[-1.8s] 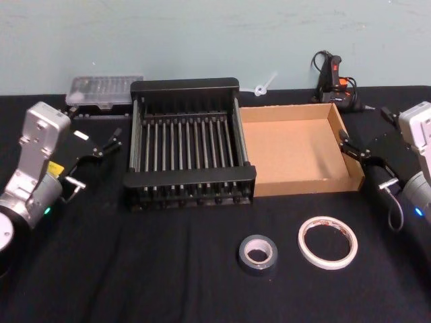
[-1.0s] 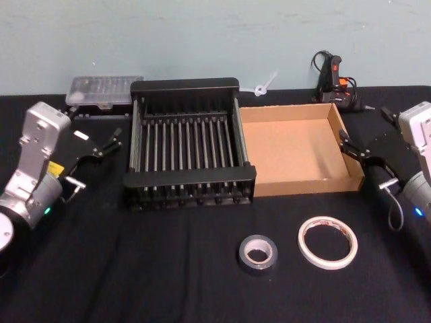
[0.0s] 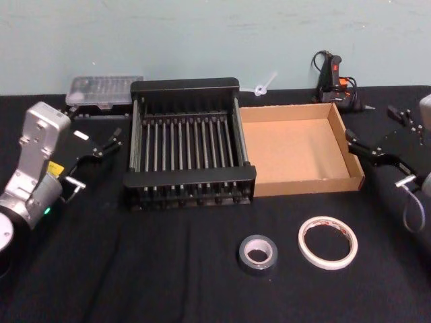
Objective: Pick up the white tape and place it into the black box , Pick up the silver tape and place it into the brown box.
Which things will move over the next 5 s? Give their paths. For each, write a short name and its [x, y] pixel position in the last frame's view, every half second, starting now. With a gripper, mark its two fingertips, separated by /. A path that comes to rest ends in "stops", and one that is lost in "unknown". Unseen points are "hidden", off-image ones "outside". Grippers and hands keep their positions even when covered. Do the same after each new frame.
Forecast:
robot's right gripper: [348, 131]/[387, 110] [355, 159]/[393, 138] [346, 201]/[380, 180] [340, 226]/[373, 205] [338, 233]/[371, 213] [335, 236]/[366, 216] [334, 237]/[366, 218] [333, 237]/[365, 218] stops

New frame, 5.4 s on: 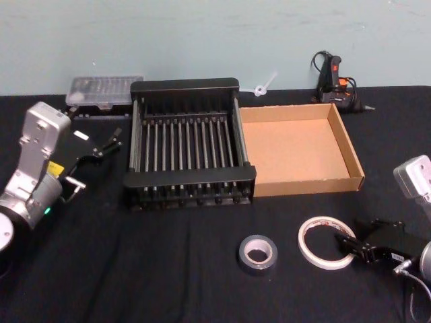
white tape roll: [328, 243] [331, 244] [333, 244] [336, 245] [324, 209] [312, 174] [296, 143] [259, 133] [228, 128] [221, 139] [214, 151]
robot's right gripper: [340, 234]/[358, 223] [348, 231]/[353, 228] [349, 231]/[353, 228] [349, 228]/[353, 226] [354, 197]/[358, 195] [347, 153]/[351, 151] [311, 124]/[314, 121] [271, 108]/[275, 105] [237, 108]/[241, 105] [224, 108]/[227, 105] [223, 109]/[228, 104]

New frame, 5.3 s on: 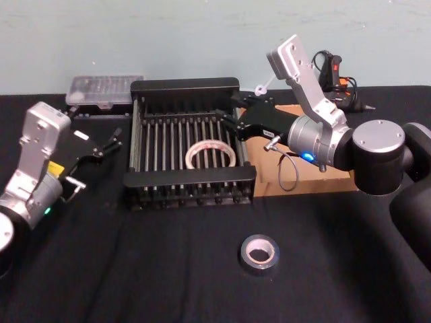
robot's right gripper: [218, 112]/[231, 101] [211, 117]/[238, 96] [225, 113]/[255, 91] [264, 143]/[294, 119] [276, 202]/[304, 176] [269, 242]/[292, 213] [263, 249]/[285, 220] [257, 252]/[279, 223] stops

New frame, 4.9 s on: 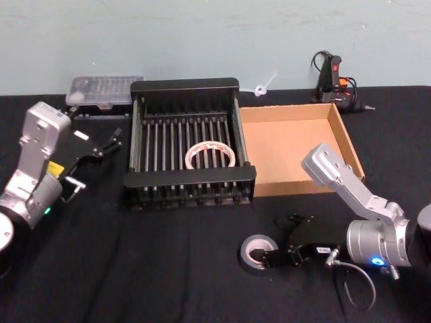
silver tape roll: [259, 254] [259, 254] [262, 253] [264, 253] [266, 244] [285, 188] [296, 161] [304, 143] [309, 149] [315, 151] [317, 151]
robot's right gripper: [255, 252]/[278, 225] [256, 251]/[276, 226] [261, 244]/[272, 232] [266, 240]/[270, 235] [267, 237]/[271, 232] [288, 175]/[294, 171] [306, 140]/[312, 136] [311, 130]/[317, 128] [308, 132]/[318, 127] [300, 135]/[324, 124] [296, 137]/[328, 123]

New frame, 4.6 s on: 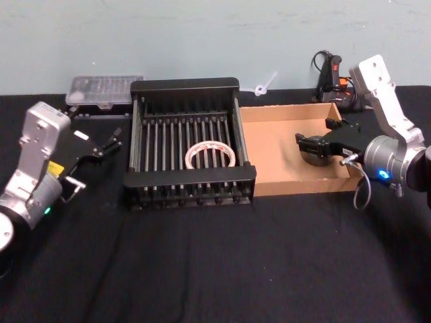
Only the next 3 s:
robot's right gripper: [299, 136]/[325, 124] [296, 137]/[328, 123] [306, 117]/[342, 103] [320, 120]/[359, 104] [329, 125]/[369, 112] stops

